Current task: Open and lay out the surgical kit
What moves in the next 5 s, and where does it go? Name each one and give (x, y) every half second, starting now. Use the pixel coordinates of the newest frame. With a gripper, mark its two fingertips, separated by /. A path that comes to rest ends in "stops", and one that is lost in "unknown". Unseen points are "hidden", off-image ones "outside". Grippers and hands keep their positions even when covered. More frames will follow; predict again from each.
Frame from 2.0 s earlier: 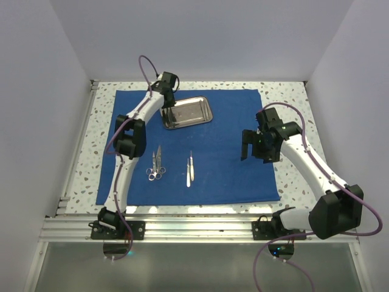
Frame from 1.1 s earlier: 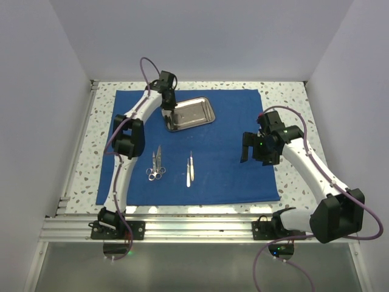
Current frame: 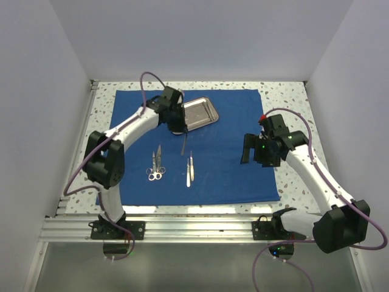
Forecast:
flat steel scalpel handle: (184, 143) (185, 159) (185, 173) stops
pointed steel tweezers: (208, 111) (208, 111) (208, 111) (208, 112) (208, 112) (207, 112) (206, 113) (201, 116) (196, 119) stops
broad steel tweezers: (207, 111) (207, 111) (207, 111) (206, 111) (206, 111) (205, 111) (204, 112) (197, 115) (190, 119) stops
robot's left gripper: (187, 131)/(187, 131) (186, 157)/(186, 157) (180, 137)/(194, 135) (163, 126)/(176, 125) (156, 129)/(169, 128) (152, 132)/(165, 131) (149, 134)/(162, 133) (148, 138)/(161, 136) (150, 138)/(162, 136) (150, 138)/(163, 137) (152, 140)/(164, 139)
robot's right gripper: (241, 162)/(262, 165) (238, 164)/(258, 167) (229, 133)/(248, 136) (210, 109)/(217, 110) (207, 114)/(213, 115) (210, 110)/(218, 111) (207, 115)/(209, 115) (207, 117)/(208, 117) (186, 120)/(203, 120) (194, 118)/(211, 117) (204, 121)/(209, 120)

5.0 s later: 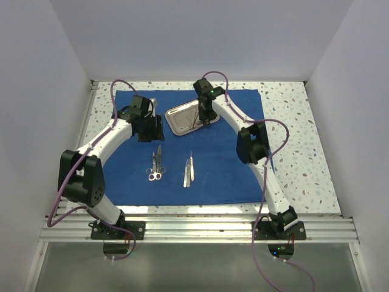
thin steel tweezers: (207, 113) (207, 113) hidden (235, 156) (233, 160) stops
robot's left gripper: (152, 140)/(164, 139) (152, 142)/(164, 141) (149, 128)/(168, 127) (150, 129)/(169, 126) (148, 130)/(167, 127) (147, 131)/(166, 128) (145, 135)/(164, 132) (144, 139)/(163, 137) (143, 140)/(161, 137) (142, 138)/(161, 135) (142, 126)/(161, 124)
robot's right gripper: (204, 121)/(209, 120) (206, 120)/(206, 120) (221, 121)/(221, 121) (236, 166)/(236, 166) (224, 156)/(238, 156) (202, 120)/(214, 120) (193, 119)/(205, 120) (196, 120)/(205, 121) (198, 122)/(198, 122) (206, 124)/(207, 124) (233, 149)/(234, 149)

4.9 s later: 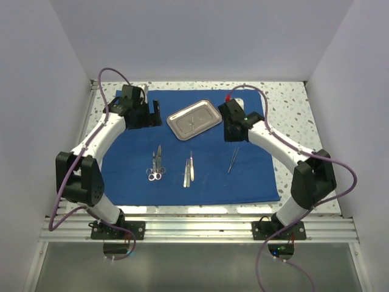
steel tray: (194, 120) (194, 120) (194, 120) (194, 120) (194, 120) (194, 120) (195, 122) (196, 121) (198, 121) (203, 123) (202, 122)
broad steel tweezers: (193, 122) (193, 122) (193, 122) (193, 122) (193, 122) (193, 123) (204, 130) (235, 148) (241, 173) (237, 176) (236, 177)
robot's left gripper: (142, 126)/(161, 124) (142, 129)/(161, 126) (134, 138)/(154, 135) (132, 143)/(153, 139) (130, 150)/(151, 147) (131, 152)/(152, 149) (137, 140)/(157, 137) (163, 135)/(180, 132) (171, 138)/(185, 134) (179, 132)/(179, 132) (178, 125)/(178, 125)
robot's right gripper: (230, 138)/(231, 138) (231, 159)/(232, 159) (220, 142)/(230, 142) (192, 120)/(200, 120) (189, 117)/(197, 117) (191, 121)/(192, 121) (203, 122)/(203, 122) (236, 147)/(237, 147) (236, 167)/(240, 166) (230, 165)/(243, 164) (238, 160)/(252, 159)

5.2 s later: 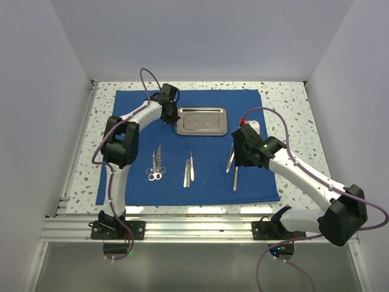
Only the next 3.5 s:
steel tray: (201, 121) (192, 116) stops
thin steel tweezers: (230, 157) (230, 157) hidden (229, 159) (227, 163) stops
broad steel tweezers: (236, 177) (236, 177) (235, 176) (232, 169) (230, 161) stops
robot's left gripper: (175, 122)/(175, 122) (152, 117)/(167, 113) (149, 109)/(166, 106) (145, 113)/(163, 110) (143, 113)/(161, 110) (142, 114)/(160, 111) (131, 111)/(151, 108) unknown
robot's right gripper: (240, 162)/(253, 161) (238, 167)/(246, 166) (233, 172)/(238, 172) (230, 161)/(231, 161) (222, 157)/(237, 155) (224, 134)/(246, 134) (247, 118)/(273, 119) unknown

